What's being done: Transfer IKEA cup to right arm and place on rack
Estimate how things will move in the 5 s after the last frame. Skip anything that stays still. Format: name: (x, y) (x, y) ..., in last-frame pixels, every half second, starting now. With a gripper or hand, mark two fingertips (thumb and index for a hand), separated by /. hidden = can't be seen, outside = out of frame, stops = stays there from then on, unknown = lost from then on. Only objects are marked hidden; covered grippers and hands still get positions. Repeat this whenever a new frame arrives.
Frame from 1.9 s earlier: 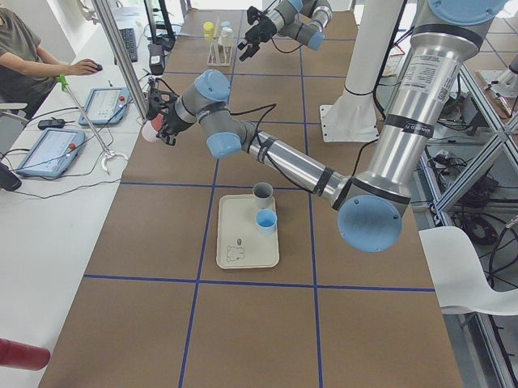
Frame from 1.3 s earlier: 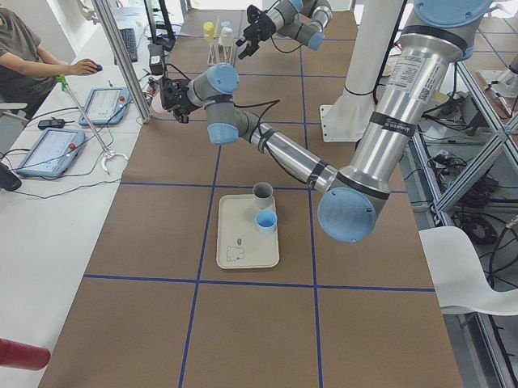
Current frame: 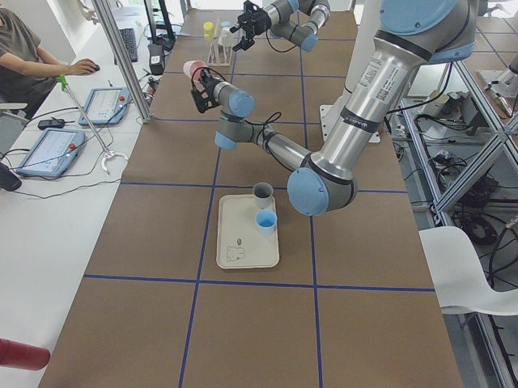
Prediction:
pink cup: (194, 70) (203, 62) (211, 55) (220, 48) (224, 45) (228, 43) (229, 42) (231, 42) stops
robot's left gripper: (201, 80)/(200, 80) (211, 75)/(211, 74) (218, 63)/(218, 63) (226, 57)/(225, 57) (230, 53)/(230, 52) (234, 50)/(234, 50) (235, 50)/(235, 49) (237, 50)/(236, 50) (239, 50)/(238, 49) stops

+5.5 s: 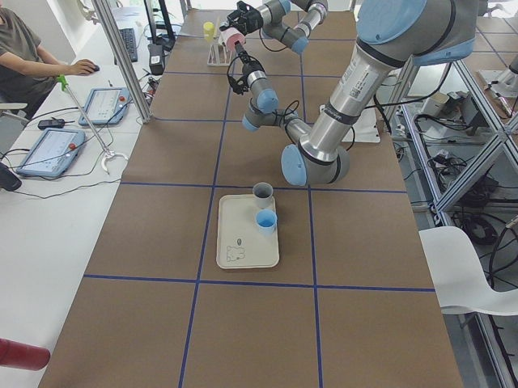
pink cup: (233, 39) (220, 32) hidden hidden hidden hidden hidden (199, 21) (201, 22) (202, 24) (204, 26)
robot's left gripper: (244, 53)/(238, 43) (244, 57)/(236, 42) (239, 60)/(232, 43) (232, 65)/(229, 47) (230, 68)/(228, 49) (230, 69)/(227, 50) (230, 71)/(227, 52) (230, 72)/(227, 53) stops
robot's right gripper: (220, 31)/(223, 45) (211, 24)/(214, 37) (191, 18)/(195, 26) (183, 6)/(189, 9) (183, 2)/outside (184, 8)/(190, 4) (188, 16)/(193, 11) (193, 23)/(197, 17) (194, 22)/(198, 17) (195, 23)/(199, 17) (197, 27)/(201, 21)

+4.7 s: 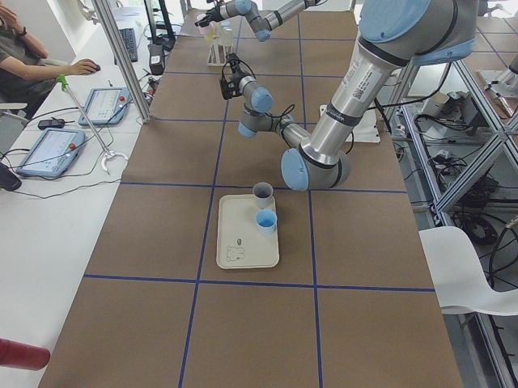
pink cup: (203, 24) (205, 27) (206, 30) (207, 33) stops
robot's left gripper: (231, 76)/(228, 57) (231, 76)/(228, 57) (231, 75)/(228, 56) (231, 75)/(228, 56) (231, 75)/(228, 56) (227, 75)/(224, 55) (221, 72)/(219, 51) (222, 79)/(225, 54) (223, 116)/(228, 94) (227, 163)/(236, 143) (240, 205)/(252, 187)
robot's right gripper: (196, 25)/(200, 19) (197, 28)/(201, 22) (199, 29)/(203, 23) (201, 29)/(204, 23) (201, 29)/(206, 21) (200, 26)/(205, 18) (197, 11)/(201, 4) outside (212, 3)/(216, 2) (222, 21)/(224, 24) (227, 33)/(230, 38)

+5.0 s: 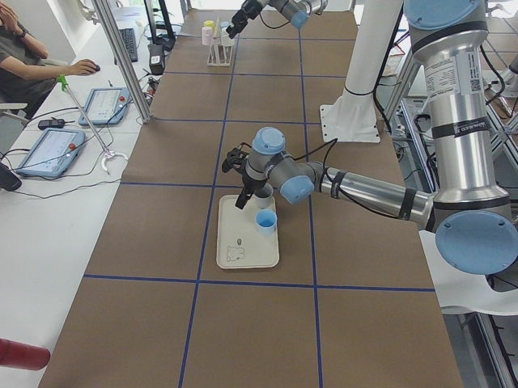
blue cup: (266, 222) (266, 222) (266, 222) (266, 222) (266, 222) (266, 222) (266, 222) (263, 223) (245, 223) (201, 188) (191, 153)
robot's left gripper: (240, 206)/(252, 188) (242, 223)/(253, 207) (243, 226)/(253, 210) (245, 231)/(256, 216) (251, 233)/(262, 218) (255, 232)/(264, 220) (259, 230)/(261, 226) (259, 228)/(260, 227) (237, 227)/(237, 226) (200, 196)/(200, 196) (177, 157)/(178, 156)

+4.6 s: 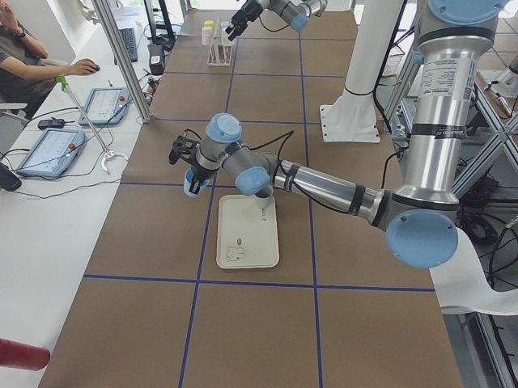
blue cup: (194, 183) (191, 147) (187, 112) (184, 77) (196, 60) (207, 51) (216, 48) (221, 46) (226, 45) (230, 45) (232, 44)
robot's left gripper: (194, 190)/(195, 189) (177, 151)/(177, 150) (186, 114)/(186, 113) (189, 88)/(188, 87) (200, 70)/(200, 69) (212, 58)/(212, 58) (223, 56)/(222, 55) (225, 56)/(225, 55) (231, 55)/(230, 54) (236, 52)/(236, 52) (237, 51)/(237, 51)

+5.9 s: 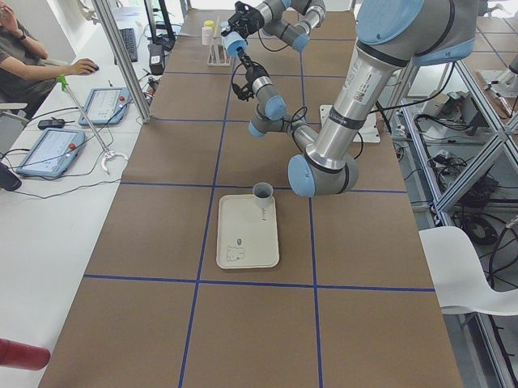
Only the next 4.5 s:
blue cup: (235, 44) (228, 39) (221, 34) (212, 28) (202, 23) (199, 21) (201, 23) (203, 25) (206, 29) (208, 32)
hand on the left: (2, 14)/(1, 6) (60, 27)/(63, 22) (105, 38)/(112, 35) stops
robot's left gripper: (242, 52)/(239, 48) (245, 56)/(237, 42) (237, 57)/(232, 40) (233, 57)/(231, 37) (232, 55)/(230, 33) (233, 60)/(231, 38) stops
robot's right gripper: (222, 37)/(225, 50) (218, 33)/(222, 46) (209, 26)/(212, 38) (194, 24)/(198, 30) (190, 19)/(195, 18) (190, 21)/(196, 16) (191, 20)/(197, 14) (196, 29)/(201, 23) (199, 32)/(205, 26) (200, 34)/(205, 28)

